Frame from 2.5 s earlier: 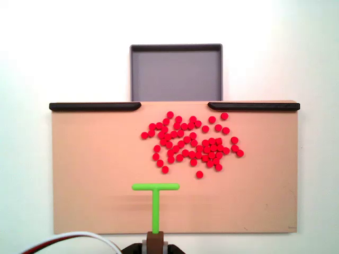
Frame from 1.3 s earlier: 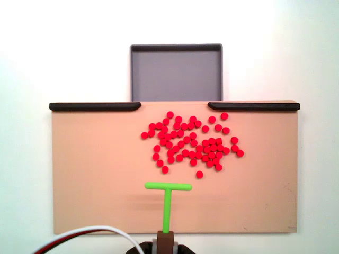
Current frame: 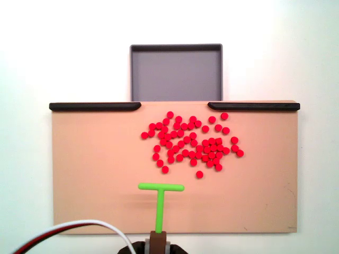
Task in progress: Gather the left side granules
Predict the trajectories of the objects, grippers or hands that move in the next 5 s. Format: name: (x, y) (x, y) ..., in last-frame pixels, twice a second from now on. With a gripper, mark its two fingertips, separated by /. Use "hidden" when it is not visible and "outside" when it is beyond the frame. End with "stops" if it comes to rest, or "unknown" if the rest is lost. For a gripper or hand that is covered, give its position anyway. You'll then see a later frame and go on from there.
green T-shaped pusher: (160, 201) (164, 201) (165, 199) (159, 190) (153, 181) (142, 177) (129, 161) (115, 156) (113, 145) (115, 141) (115, 140)
robot gripper: (147, 240)/(168, 242) (148, 239)/(169, 243) (145, 234)/(165, 240) (131, 210)/(143, 221) (116, 186)/(122, 202) (102, 175)/(105, 192) (90, 155)/(92, 172) (77, 150)/(78, 167) (76, 138)/(77, 155) (79, 134)/(80, 151) (81, 132)/(81, 149)

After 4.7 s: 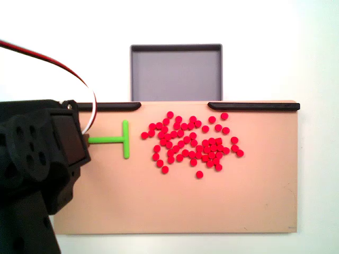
green T-shaped pusher: (115, 140) (119, 140) (137, 141) (148, 141) (153, 139) (152, 140) (136, 148) (112, 154) (152, 184) (166, 195) (169, 199)
robot gripper: (81, 133)/(81, 149) (85, 132)/(86, 149) (106, 133)/(106, 149) (117, 132)/(116, 148) (121, 130)/(121, 147) (121, 131)/(120, 147) (101, 140)/(101, 157) (67, 159)/(73, 178) (131, 221)/(150, 228) (151, 238)/(173, 241) (156, 242)/(178, 244)

